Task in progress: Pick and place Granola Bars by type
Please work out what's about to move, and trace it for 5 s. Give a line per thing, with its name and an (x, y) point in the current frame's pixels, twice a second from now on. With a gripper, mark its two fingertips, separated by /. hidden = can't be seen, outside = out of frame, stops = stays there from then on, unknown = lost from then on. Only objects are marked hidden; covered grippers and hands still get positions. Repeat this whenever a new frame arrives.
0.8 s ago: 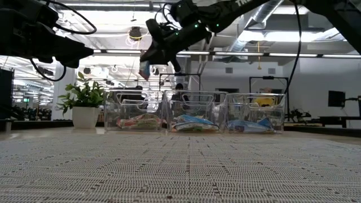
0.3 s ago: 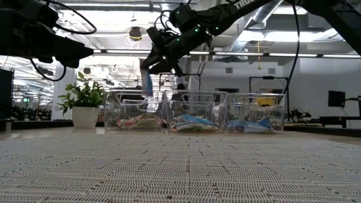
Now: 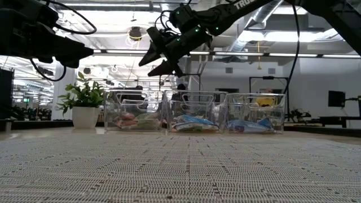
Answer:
robot's right gripper: (140, 64)/(148, 73) (148, 41)/(154, 56) (248, 57)/(242, 77) (303, 63)/(284, 82) (319, 77)/(294, 91) (318, 67)/(294, 82) stops

